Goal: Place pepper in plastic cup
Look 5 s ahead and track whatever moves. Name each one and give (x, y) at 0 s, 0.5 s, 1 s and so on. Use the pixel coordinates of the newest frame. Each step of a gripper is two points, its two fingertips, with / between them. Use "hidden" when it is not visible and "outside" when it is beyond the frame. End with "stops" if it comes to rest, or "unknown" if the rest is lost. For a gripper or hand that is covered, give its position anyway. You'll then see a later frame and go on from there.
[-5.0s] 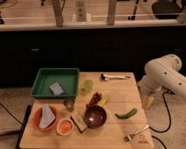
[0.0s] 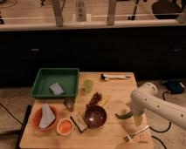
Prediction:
robot gripper: (138, 126)/(128, 106) (138, 125)/(129, 106) (137, 124)/(129, 107) (137, 123)/(130, 107) (137, 122)/(130, 107) (137, 121)/(130, 108) (137, 120)/(131, 108) (136, 119)/(131, 108) (136, 118)/(132, 109) (136, 117)/(132, 109) (136, 116)/(133, 109)

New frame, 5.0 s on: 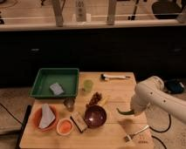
green chili pepper: (128, 112) (124, 110) (120, 109) (115, 107) (111, 106) (107, 104) (103, 103) (98, 101) (94, 99) (90, 98) (85, 96)
robot gripper: (136, 116)/(133, 109) (131, 114)/(128, 108) (127, 112)/(123, 106) (122, 110)/(119, 104) (118, 108)/(114, 103) (113, 106)/(110, 101) (109, 104)/(105, 99) (104, 102)/(101, 98) (99, 100)/(96, 96) (95, 98)/(92, 94) (90, 96)/(87, 92)

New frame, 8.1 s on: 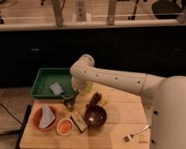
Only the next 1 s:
green chili pepper: (71, 96) (70, 95) (72, 88)
robot gripper: (76, 95)/(73, 92) (76, 94)/(73, 91) (79, 88)/(76, 84)

